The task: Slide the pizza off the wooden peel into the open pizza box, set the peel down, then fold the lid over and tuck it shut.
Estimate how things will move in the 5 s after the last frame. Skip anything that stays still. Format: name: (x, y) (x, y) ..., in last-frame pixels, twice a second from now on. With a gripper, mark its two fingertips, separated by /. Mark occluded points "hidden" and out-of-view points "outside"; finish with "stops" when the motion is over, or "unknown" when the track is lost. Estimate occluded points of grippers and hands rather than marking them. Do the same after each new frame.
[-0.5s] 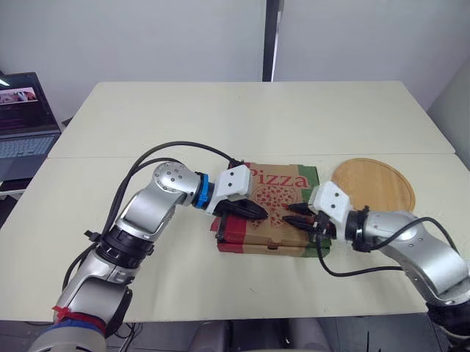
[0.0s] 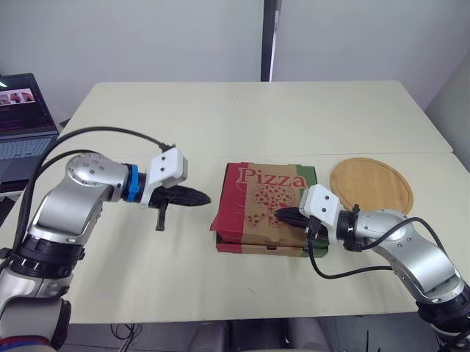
cardboard pizza box: (271, 210) (273, 210) (275, 210) (276, 210) (277, 210) (280, 210) (285, 210) stops
left gripper: (211, 199)/(209, 202) (217, 204)/(216, 207) (223, 209)/(222, 212) (226, 209)/(225, 212) (227, 211)/(226, 214) (228, 211)/(227, 214) (230, 208)/(228, 210) (242, 213)/(241, 216) (241, 208)/(239, 210) (235, 189)/(235, 192) (236, 197)/(235, 200)
right gripper: (274, 215)/(275, 213) (274, 216)/(274, 213) (273, 216)/(274, 214) (273, 216)/(274, 214) (274, 216)/(275, 214) (273, 217)/(274, 215) (272, 219)/(273, 216) (272, 221)/(273, 219) (280, 219)/(281, 217) (293, 208)/(294, 205) (304, 213)/(305, 211)

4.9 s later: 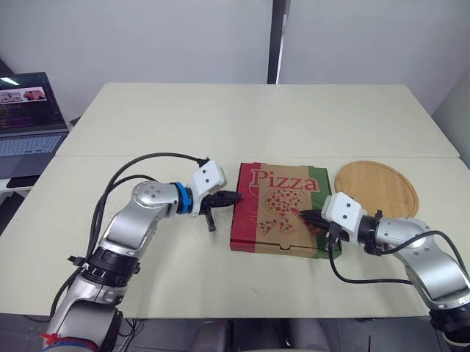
left gripper: (243, 196)/(242, 199) (208, 202)/(207, 205) (172, 208)/(172, 211) (133, 218)/(133, 221) (120, 226)/(120, 229) (123, 225)/(123, 228) (137, 221)/(137, 224) (152, 218)/(151, 221) (162, 215)/(162, 218) (151, 220)/(151, 223) (120, 231)/(119, 234)
right gripper: (298, 214)/(300, 212) (328, 209)/(329, 207) (357, 204)/(358, 201) (395, 208)/(397, 206) (418, 216)/(420, 213) (409, 216)/(410, 214) (362, 219)/(364, 217) (316, 222)/(317, 220) (284, 220)/(285, 217) (326, 204)/(328, 201) (415, 211)/(416, 209)

